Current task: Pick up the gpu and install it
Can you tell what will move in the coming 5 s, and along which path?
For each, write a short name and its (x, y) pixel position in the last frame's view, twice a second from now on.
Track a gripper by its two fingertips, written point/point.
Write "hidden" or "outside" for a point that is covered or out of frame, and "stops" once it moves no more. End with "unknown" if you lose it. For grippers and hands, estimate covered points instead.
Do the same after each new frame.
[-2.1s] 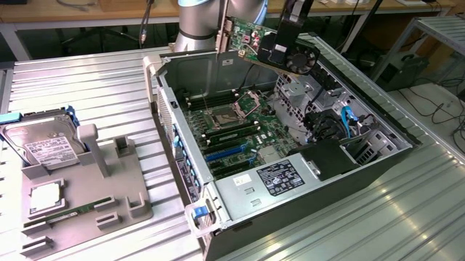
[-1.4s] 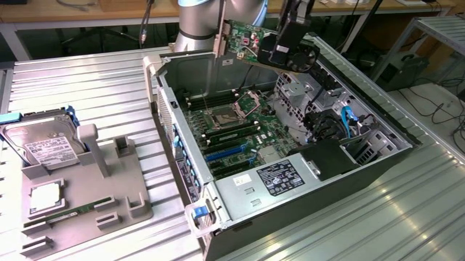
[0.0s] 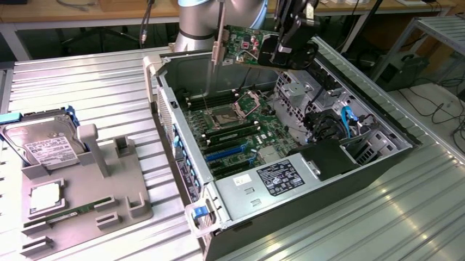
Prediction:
green graphics card with black fan: (265, 48) (265, 49) (264, 50) (264, 51) (263, 52) (263, 53) (263, 54) (264, 55) (264, 56) stops

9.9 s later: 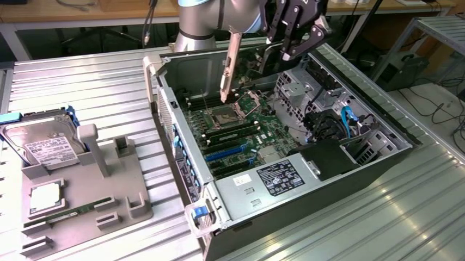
green graphics card with black fan: (261, 62) (259, 63) (258, 65) (256, 67) (254, 73) (252, 77) (251, 81) (251, 84) (250, 86) stops
gripper: (271, 63)/(278, 69) (271, 64)/(277, 70) (271, 66)/(276, 72) (267, 68)/(273, 74) (266, 73)/(271, 80) (264, 78)/(269, 85) (263, 82)/(268, 88) (262, 85)/(267, 91) stops

